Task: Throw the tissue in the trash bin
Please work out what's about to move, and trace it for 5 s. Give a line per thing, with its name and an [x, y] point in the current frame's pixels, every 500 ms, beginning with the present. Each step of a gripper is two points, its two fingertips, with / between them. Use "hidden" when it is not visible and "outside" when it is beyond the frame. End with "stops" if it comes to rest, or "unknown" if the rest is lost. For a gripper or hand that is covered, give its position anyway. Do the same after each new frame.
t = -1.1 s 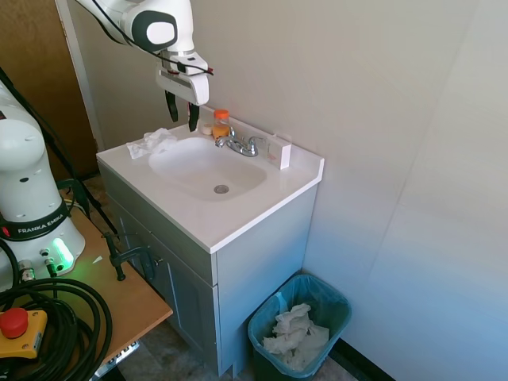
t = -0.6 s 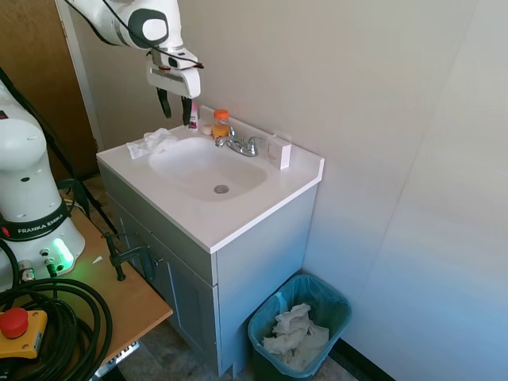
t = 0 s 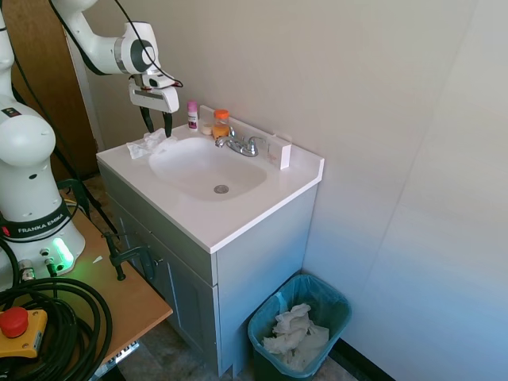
crumpled white tissue: [152, 144] [152, 145] [152, 145] [154, 145] [165, 130] [213, 102] [289, 130] [313, 210] [326, 243] [318, 256] [310, 267]
robot gripper with black fingers: [152, 133]/[168, 137] [146, 141]/[162, 147] [147, 141]/[160, 149] [150, 140]/[158, 147] [163, 127]/[166, 130] [212, 100]/[214, 102] [287, 128]/[290, 130] [313, 204]/[315, 207] [327, 234]/[328, 237] [325, 229]/[326, 237] [323, 224]/[324, 237]

